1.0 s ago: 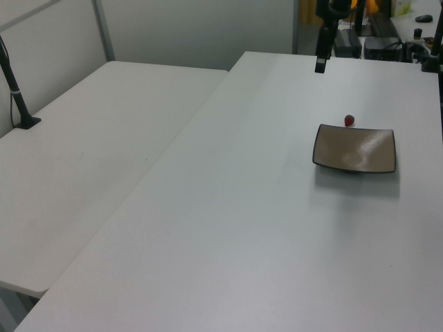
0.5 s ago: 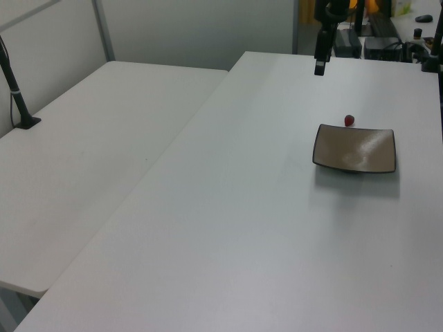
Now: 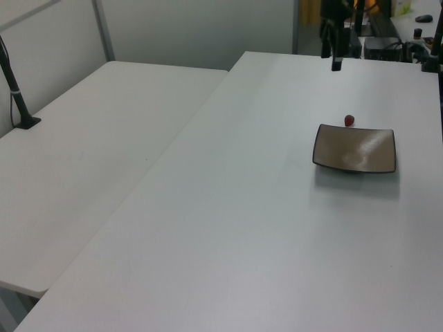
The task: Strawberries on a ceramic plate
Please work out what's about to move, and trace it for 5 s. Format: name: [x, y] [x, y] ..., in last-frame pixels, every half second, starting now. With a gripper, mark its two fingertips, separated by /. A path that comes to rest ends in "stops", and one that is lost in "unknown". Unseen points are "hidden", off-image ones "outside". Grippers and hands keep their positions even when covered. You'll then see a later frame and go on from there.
red strawberry: [350, 120] [350, 120] [350, 120] [350, 120] [350, 120] [350, 120] [350, 120] [350, 120] [350, 120] [350, 120] [351, 109]
gripper: [326, 59]/[336, 71] [335, 56]/[353, 65] [339, 61]/[355, 72] [338, 73]/[355, 84] [337, 85]/[355, 96] [337, 96]/[354, 105] [338, 106]/[352, 114] [343, 112]/[353, 118] [344, 119]/[352, 124] [346, 121]/[353, 125] [348, 110]/[355, 113]

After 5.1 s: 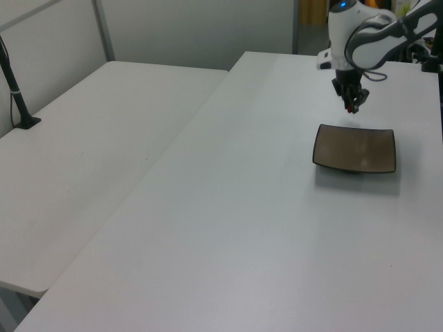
red strawberry: [352, 108] [360, 87] [361, 83] [357, 102] [362, 126] [355, 146] [351, 153] stops
gripper: [349, 107]/[356, 111] [358, 87]/[365, 90] [359, 85]/[363, 89] [357, 104]/[358, 109] [363, 126]/[363, 132] [356, 147]/[356, 153] [352, 151]/[352, 159] [337, 126]/[333, 143] [329, 84]/[319, 100] [339, 50]/[328, 62] [341, 44]/[336, 55]

